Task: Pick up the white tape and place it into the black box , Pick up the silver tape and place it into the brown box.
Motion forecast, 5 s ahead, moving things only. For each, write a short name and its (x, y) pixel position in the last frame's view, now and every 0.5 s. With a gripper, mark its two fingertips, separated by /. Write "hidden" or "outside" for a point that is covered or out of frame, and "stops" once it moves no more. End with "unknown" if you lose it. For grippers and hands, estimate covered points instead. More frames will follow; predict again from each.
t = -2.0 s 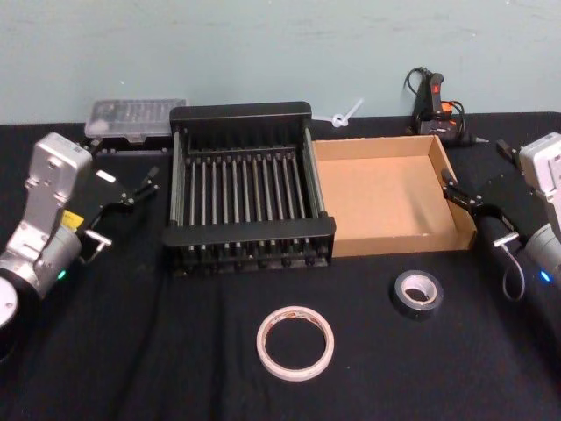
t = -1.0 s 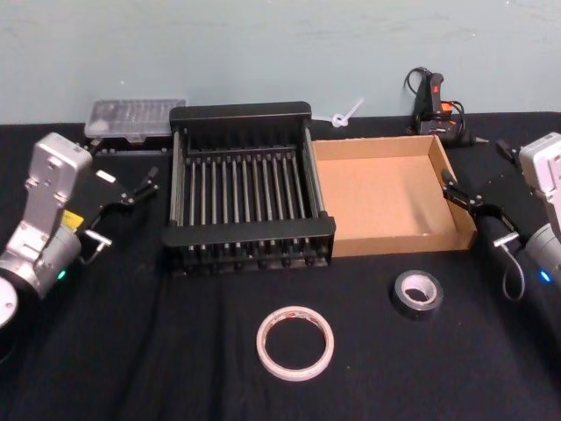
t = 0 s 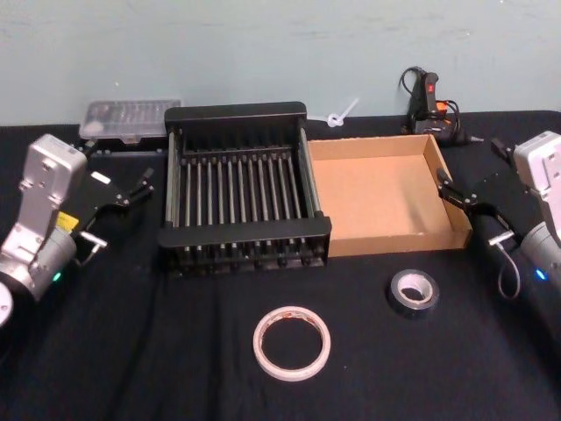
robot's right gripper: (445, 169)/(496, 144) (444, 169)/(495, 144) (431, 182)/(482, 159) (420, 212)/(469, 190) (420, 243)/(469, 219) (423, 270)/(469, 245) (426, 286)/(470, 263) (425, 279)/(468, 256) (417, 277)/(460, 255) (412, 278)/(454, 255) (412, 278)/(453, 256)

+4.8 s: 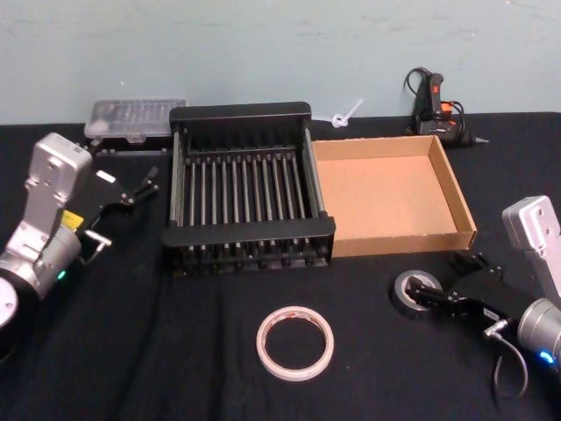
silver tape roll: (416, 294) (417, 292) (422, 287) (424, 271) (426, 255) (425, 233) (418, 203) (399, 183) (385, 177) (383, 184) (386, 196)
robot's right gripper: (412, 279)/(454, 256) (416, 275)/(448, 258) (428, 270)/(440, 264) (431, 269)/(438, 265) (432, 252)/(439, 248) (440, 210)/(447, 206) (431, 182)/(438, 178) (410, 163)/(416, 160) (395, 159)/(401, 156) (393, 160)/(401, 156) (383, 163)/(408, 151)

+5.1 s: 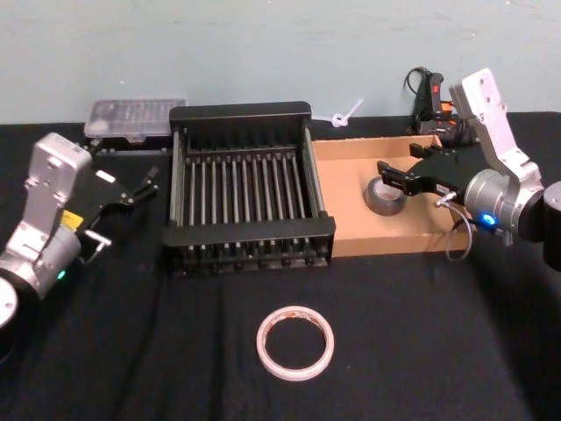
robot's right gripper: (381, 164)/(410, 150) (376, 167)/(416, 147) (375, 174)/(414, 153) (383, 202)/(422, 176) (373, 253)/(405, 216) (337, 303)/(361, 259) (310, 323)/(332, 278) (295, 324)/(317, 281) (290, 330)/(312, 288) stops

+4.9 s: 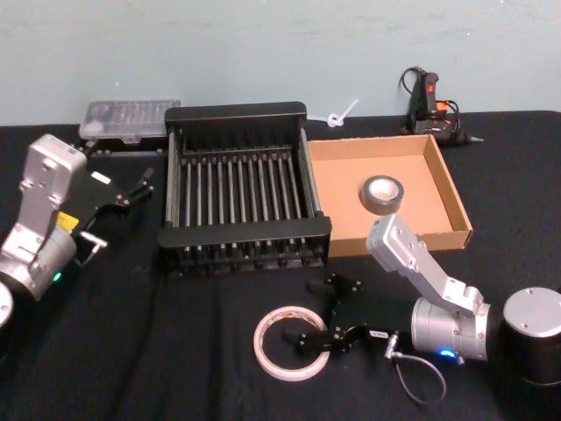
white tape roll: (295, 343) (295, 343) (295, 343) (295, 343) (296, 344) (299, 345) (299, 333) (300, 305) (302, 277) (296, 220) (285, 176)
robot's right gripper: (289, 330)/(313, 286) (289, 331)/(313, 289) (290, 333)/(314, 290) (291, 328)/(311, 294) (299, 317)/(306, 304) (303, 313)/(306, 308) (302, 307)/(305, 302) (303, 283)/(306, 278) (306, 241)/(309, 235) (305, 187)/(308, 182) (299, 147)/(303, 143)

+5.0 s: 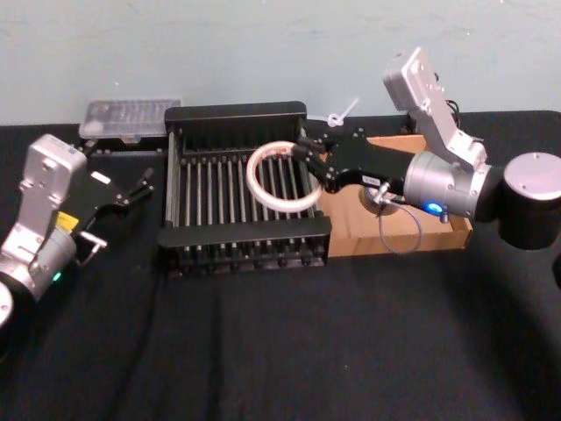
white tape roll: (285, 176) (272, 170) (265, 175) (269, 196) (271, 205) stops
robot's right gripper: (299, 147)/(303, 143) (291, 135)/(295, 131) (277, 147)/(281, 144) (275, 148)/(282, 142) (265, 154)/(288, 134) (260, 160)/(294, 130) (265, 157)/(299, 127) (311, 145)/(349, 117) (371, 160)/(415, 136) (401, 180)/(447, 157) (401, 185)/(448, 163)

